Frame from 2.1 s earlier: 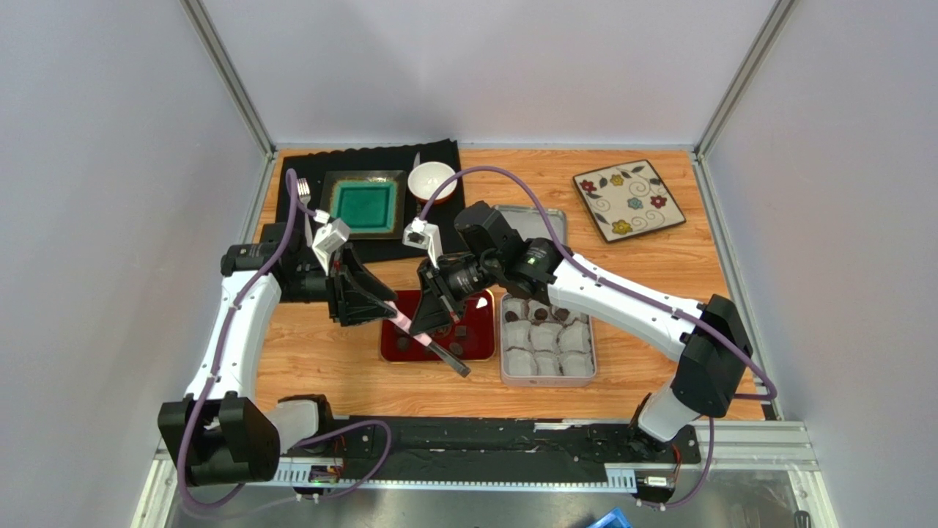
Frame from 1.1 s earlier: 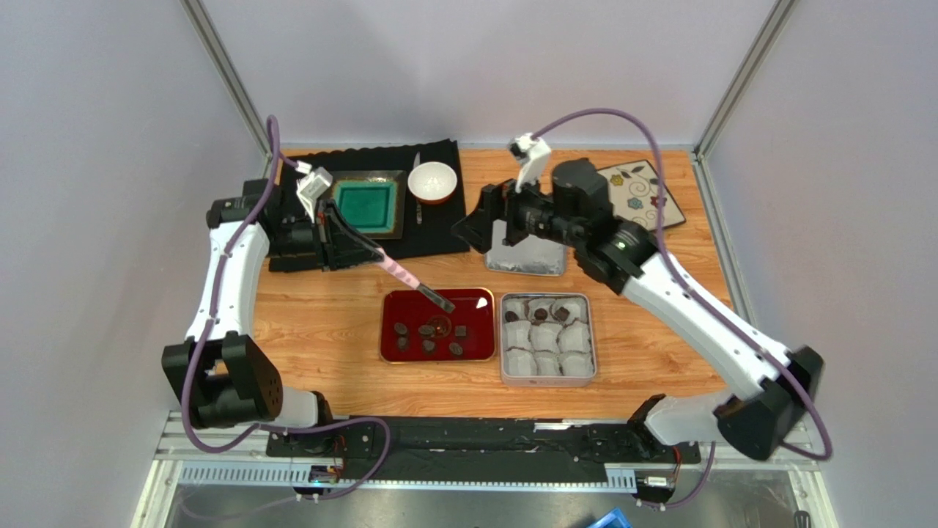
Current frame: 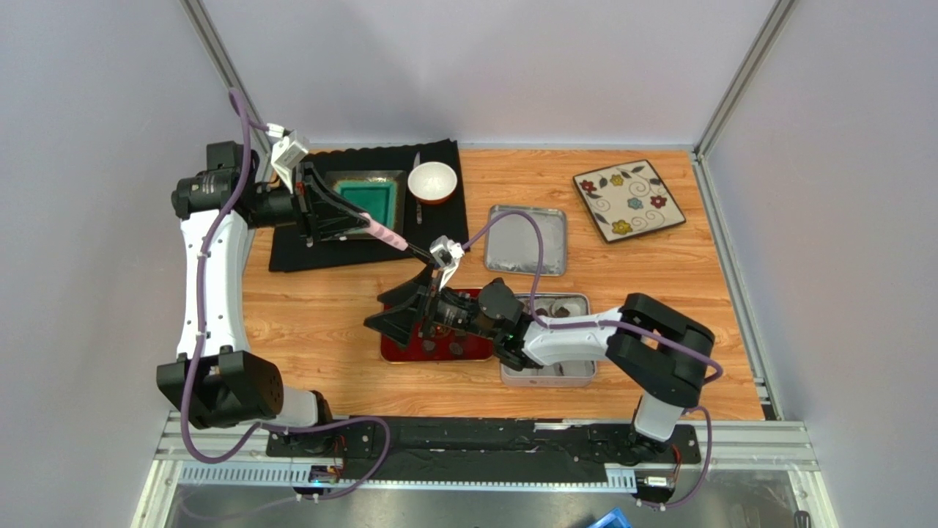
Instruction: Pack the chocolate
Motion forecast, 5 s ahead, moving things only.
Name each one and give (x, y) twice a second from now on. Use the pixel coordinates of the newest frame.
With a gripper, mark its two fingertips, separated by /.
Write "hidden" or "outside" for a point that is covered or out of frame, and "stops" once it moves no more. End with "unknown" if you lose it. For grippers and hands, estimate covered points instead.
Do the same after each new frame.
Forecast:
robot's left gripper: (369, 215)/(370, 219) (362, 208)/(363, 212) (361, 213)/(362, 217) (362, 219)/(363, 224) (360, 226)/(361, 230) (360, 235)/(361, 238) (362, 244)/(363, 247) (362, 245)/(362, 248) (361, 250)/(361, 254) (362, 251)/(363, 257) (360, 243)/(366, 259)
robot's right gripper: (365, 316)/(378, 294) (375, 267)/(391, 255) (391, 290)/(404, 277) (373, 281)/(383, 270) (399, 259)/(404, 252) (403, 260)/(407, 254) (413, 246)/(416, 241) (413, 254)/(415, 249) (411, 257)/(412, 254) (413, 251)/(415, 249) (417, 240)/(419, 239)

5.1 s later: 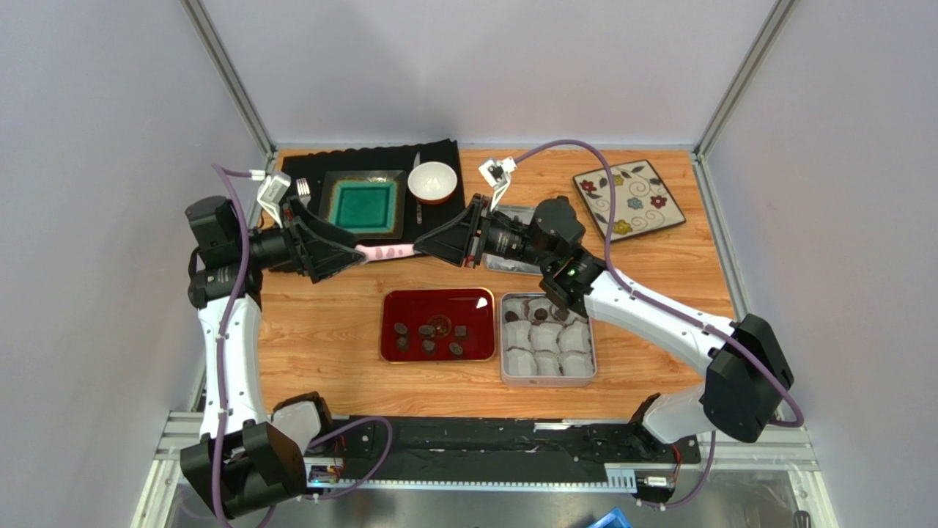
pink-tipped tongs: (410, 249) (432, 267) (443, 293) (434, 302) (423, 302) stops
robot's left gripper: (358, 237)/(365, 254) (349, 228)/(355, 240) (353, 292)/(371, 292) (344, 311)/(368, 313) stops
robot's right gripper: (415, 243)/(417, 241) (433, 260)/(436, 258) (436, 296)/(440, 292) (419, 303)/(424, 299) (411, 306)/(416, 301) (405, 313)/(412, 307) stops

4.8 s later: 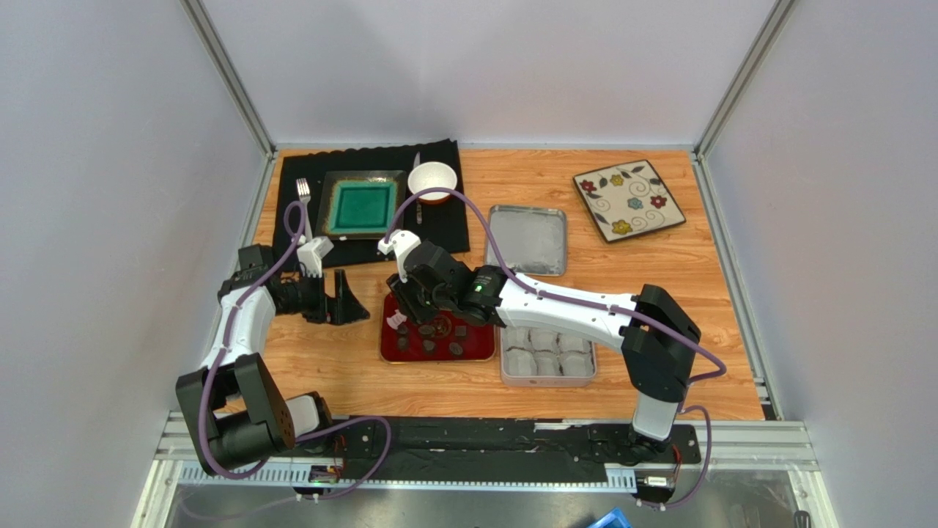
pink-tipped tongs: (418, 307) (418, 308) (420, 310) (422, 309) (453, 285) (517, 298) (544, 311) (544, 318) stops
dark oval chocolate: (400, 329) (400, 329) (400, 329) (400, 327) hidden hidden hidden (523, 337) (522, 337) (521, 339) (510, 343)
robot's right gripper: (402, 309)/(410, 302) (402, 310)/(410, 302) (405, 316)/(413, 308) (407, 314)/(412, 309) (432, 282)/(438, 277) (508, 302)/(515, 298) (533, 318)/(540, 314) (533, 324)/(540, 321) stops

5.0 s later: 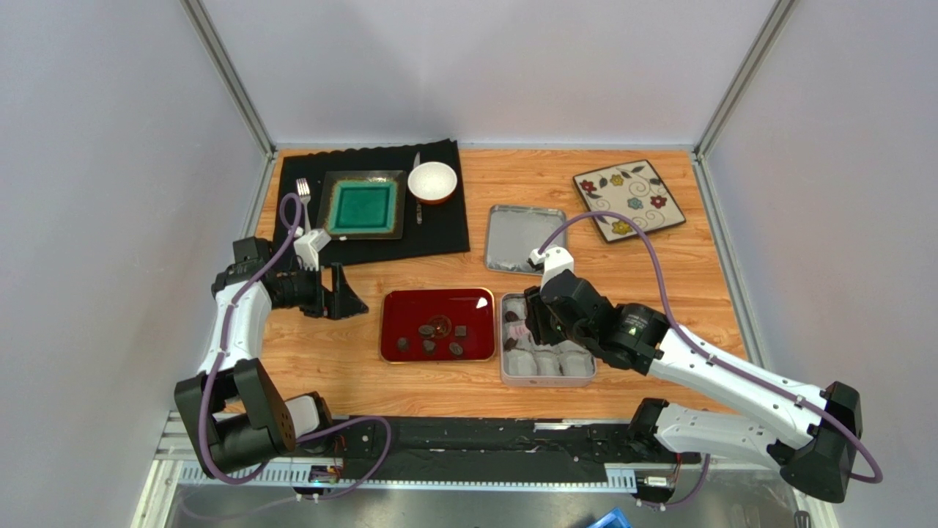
pink-tipped tongs: (541, 320) (528, 304) (480, 302) (449, 302) (440, 311) (437, 317) (436, 314) (437, 307) (441, 313) (440, 324) (435, 330)
dark rounded chocolate: (427, 330) (427, 330) (427, 330) (427, 330) (427, 330) hidden hidden hidden (431, 323) hidden (443, 305)
robot's right gripper: (528, 324)/(539, 319) (514, 307)/(524, 303) (467, 303)/(477, 297) (436, 304)/(445, 298) (427, 315)/(431, 311) (425, 321)/(429, 318) (426, 314)/(430, 311) (428, 308)/(433, 305) (430, 300)/(440, 293) (435, 298)/(446, 290) (451, 322)/(461, 315)

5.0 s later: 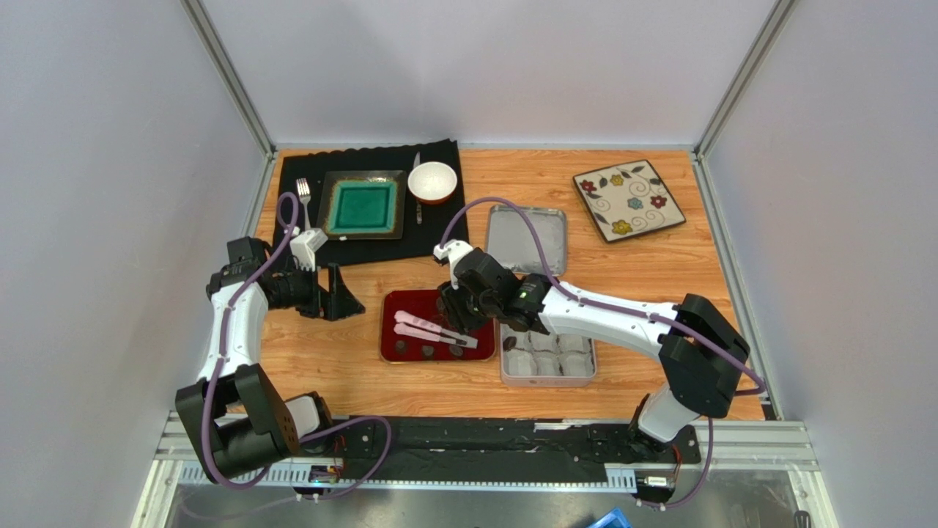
robot's left gripper: (340, 303)/(364, 308) (340, 303)/(364, 308) (340, 303)/(364, 308) (340, 304)/(364, 310) (340, 304)/(363, 310) (340, 305)/(363, 311) (340, 305)/(363, 311) (340, 305)/(363, 311) (340, 305)/(363, 312) (343, 302)/(364, 310) (380, 283)/(385, 306)
robot's right gripper: (450, 321)/(460, 313) (444, 328)/(451, 322) (417, 343)/(421, 337) (412, 346)/(414, 342) (410, 343)/(411, 340) (411, 329)/(415, 324) (412, 337)/(415, 333) (415, 341)/(416, 340) (416, 342)/(416, 342) (416, 325)/(416, 325) (415, 317)/(415, 317)

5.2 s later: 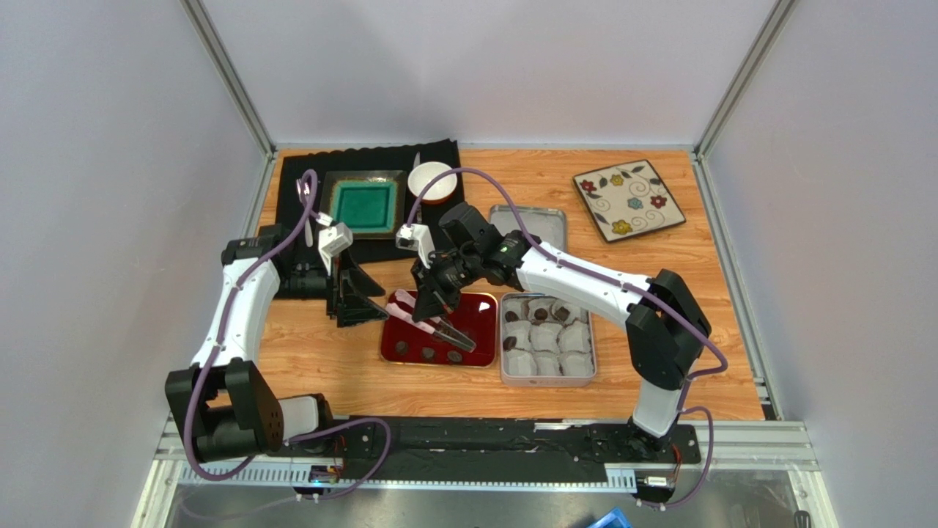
pink-tipped tongs: (431, 323) (429, 325) (427, 322) (426, 308) (423, 269) (415, 235) stops
robot's left gripper: (386, 293)/(389, 313) (390, 301)/(392, 317) (396, 320)/(396, 321) (400, 316)/(400, 317) (397, 273)/(397, 274) (389, 244)/(389, 244) (385, 233)/(385, 234) (385, 240)/(385, 241) (387, 257)/(387, 258) (388, 265)/(388, 266) (388, 270)/(388, 271)
robot's right gripper: (414, 319)/(414, 319) (412, 323)/(412, 323) (409, 316)/(409, 316) (412, 307)/(416, 298) (454, 264)/(478, 245) (427, 305)/(441, 283) (384, 266)/(403, 255) (409, 237)/(426, 226) (418, 229)/(433, 216) (414, 224)/(422, 207) (413, 262)/(412, 236)

